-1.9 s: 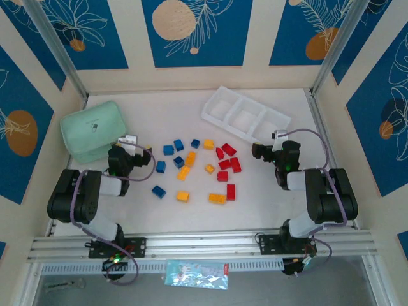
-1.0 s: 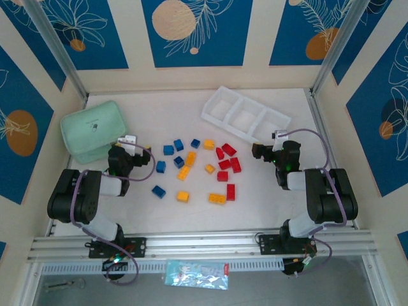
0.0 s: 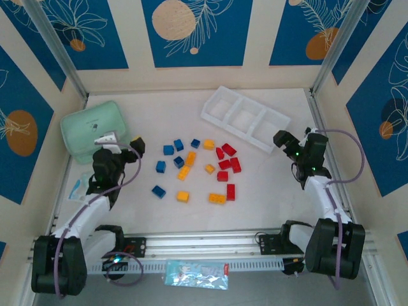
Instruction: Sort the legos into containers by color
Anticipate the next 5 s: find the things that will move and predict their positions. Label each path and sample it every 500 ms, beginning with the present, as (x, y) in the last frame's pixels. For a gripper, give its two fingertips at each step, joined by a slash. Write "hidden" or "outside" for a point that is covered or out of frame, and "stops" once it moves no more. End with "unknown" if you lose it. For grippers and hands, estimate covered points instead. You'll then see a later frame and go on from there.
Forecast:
clear three-compartment tray: (245, 119) (245, 119) (245, 119) (245, 119) (245, 119) (245, 119) (245, 119) (246, 119) (253, 123) (258, 126) (258, 126)
long red brick: (236, 165) (236, 165) (236, 165) (236, 165) (236, 165) hidden hidden hidden hidden (231, 122) (231, 122)
robot's left gripper: (117, 142)/(137, 137) (138, 150)/(157, 145) (164, 165)/(182, 162) (171, 160)/(190, 158) (169, 159)/(188, 157) (165, 152)/(185, 151) (161, 140)/(182, 138) (156, 135)/(176, 132) (155, 137)/(175, 133) (152, 136)/(173, 132) (160, 143)/(178, 140)
robot's right gripper: (279, 135)/(295, 147) (243, 150)/(264, 156) (238, 172)/(254, 173) (234, 167)/(247, 167) (234, 169)/(242, 169) (236, 158)/(242, 157) (222, 123)/(227, 123) (219, 107)/(224, 106) (227, 114)/(232, 112) (227, 118)/(237, 116) (222, 124)/(236, 123)

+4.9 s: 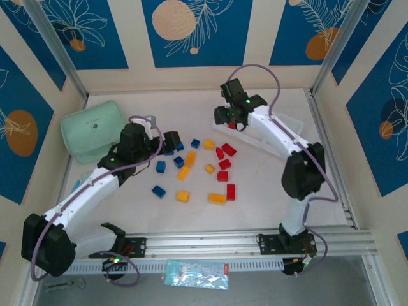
narrow red brick: (220, 153) hidden hidden hidden hidden hidden (238, 117) hidden hidden (238, 117) (238, 117)
robot's left gripper: (158, 139)/(177, 135) (166, 159)/(184, 155) (170, 160)/(188, 155) (169, 159)/(187, 154) (169, 155)/(188, 151) (174, 143)/(194, 141) (177, 138)/(197, 136) (177, 139)/(196, 137) (174, 160)/(193, 158) (178, 159)/(196, 155) (177, 158)/(195, 155)
robot's right gripper: (221, 118)/(235, 116) (219, 154)/(232, 152) (219, 156)/(229, 154) (220, 153)/(224, 152) (219, 141)/(223, 140) (225, 113)/(228, 112) (230, 110)/(239, 110) (226, 119)/(239, 118) (229, 150)/(243, 150) (226, 155)/(241, 155) (225, 151)/(238, 150)

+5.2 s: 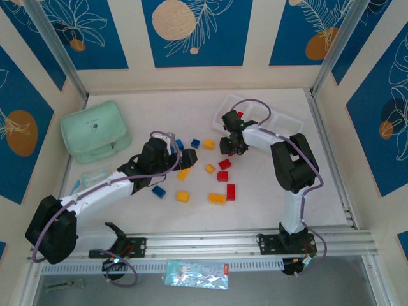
long red brick: (229, 150) hidden hidden hidden hidden (233, 112) (233, 112) (233, 112) (233, 112) hidden hidden
short red brick: (224, 164) (224, 164) (224, 164) (224, 164) (224, 164) (224, 164) hidden hidden hidden hidden (227, 117)
robot's left gripper: (177, 158)/(195, 155) (178, 154)/(196, 150) (182, 144)/(201, 141) (182, 139)/(201, 137) (181, 142)/(200, 140) (173, 162)/(192, 159) (172, 166)/(190, 163) (171, 165)/(190, 162) (173, 161)/(191, 158) (177, 147)/(197, 145) (179, 144)/(199, 142)
robot's right gripper: (226, 151)/(236, 149) (227, 150)/(232, 148) (229, 115)/(235, 115) (227, 109)/(239, 109) (219, 130)/(233, 128) (219, 164)/(236, 162) (218, 168)/(235, 166) (221, 165)/(233, 164) (223, 151)/(233, 150) (225, 116)/(235, 116) (225, 110)/(238, 109)

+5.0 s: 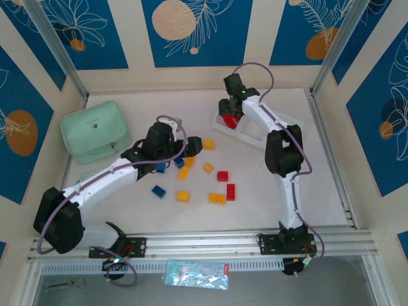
short red brick: (222, 176) (222, 176) (222, 176) (222, 176) (225, 156) (228, 136) (229, 111) (240, 111) hidden hidden (241, 111)
robot's left gripper: (179, 144)/(199, 142) (178, 153)/(197, 152) (175, 169)/(193, 168) (175, 172)/(193, 171) (175, 171)/(193, 170) (178, 163)/(197, 162) (182, 149)/(202, 148) (183, 144)/(202, 143) (181, 147)/(200, 147) (177, 168)/(196, 169) (175, 177)/(194, 177)
robot's right gripper: (225, 111)/(238, 110) (223, 134)/(239, 133) (218, 171)/(235, 169) (217, 172)/(230, 172) (218, 172)/(227, 172) (226, 140)/(234, 141) (228, 107)/(236, 108) (227, 103)/(241, 103) (222, 121)/(238, 119) (227, 164)/(245, 164) (228, 190)/(246, 191)

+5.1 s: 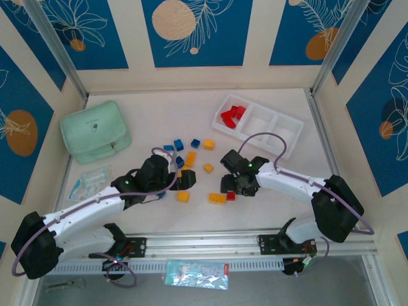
long red brick: (231, 192) (231, 192) (232, 178) (234, 146) (235, 109) hidden hidden hidden (235, 113) stops
robot's left gripper: (174, 177)/(194, 176) (175, 175)/(194, 174) (175, 175)/(194, 174) (176, 159)/(196, 159) (178, 150)/(197, 149) (181, 147)/(200, 146) (174, 160)/(192, 158) (165, 170)/(183, 166) (163, 170)/(181, 165) (163, 170)/(181, 165) (169, 167)/(187, 163)
robot's right gripper: (227, 189)/(244, 191) (227, 191)/(238, 192) (229, 184)/(235, 184) (233, 136)/(239, 137) (233, 105)/(241, 106) (229, 109)/(242, 110) (216, 148)/(229, 146) (204, 168)/(218, 163) (205, 168)/(216, 163) (208, 168)/(214, 165) (218, 154)/(223, 153)

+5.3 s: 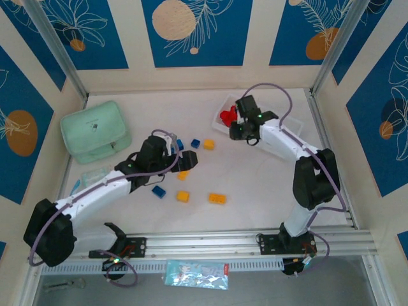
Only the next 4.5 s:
long yellow brick: (217, 198) (217, 198) (217, 198) (217, 198) (217, 198) hidden (219, 197) (222, 192) (228, 172) (248, 138)
robot's left gripper: (177, 161)/(195, 158) (186, 156)/(204, 153) (187, 154)/(205, 151) (176, 163)/(194, 161) (166, 177)/(184, 174) (163, 179)/(182, 174) (162, 178)/(180, 173) (162, 178)/(180, 174) (167, 173)/(186, 169) (180, 162)/(199, 160)
robot's right gripper: (235, 134)/(240, 134) (252, 120)/(259, 121) (248, 120)/(259, 121) (227, 151)/(241, 150) (220, 194)/(236, 188) (217, 208)/(233, 200) (217, 196)/(232, 190) (219, 195)/(226, 192) (224, 174)/(231, 173) (248, 133)/(255, 134)

